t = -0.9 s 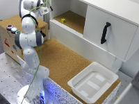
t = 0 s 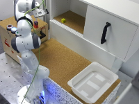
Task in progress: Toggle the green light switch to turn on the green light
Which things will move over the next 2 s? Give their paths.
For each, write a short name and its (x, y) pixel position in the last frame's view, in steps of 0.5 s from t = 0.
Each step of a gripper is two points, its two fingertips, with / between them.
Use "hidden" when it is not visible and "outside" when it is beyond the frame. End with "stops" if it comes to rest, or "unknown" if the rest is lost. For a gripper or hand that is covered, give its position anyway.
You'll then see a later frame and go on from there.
gripper: (36, 16)/(28, 19) (28, 17)/(20, 19) (22, 19)/(14, 21) (19, 22)/(13, 23) (17, 25)/(16, 25)

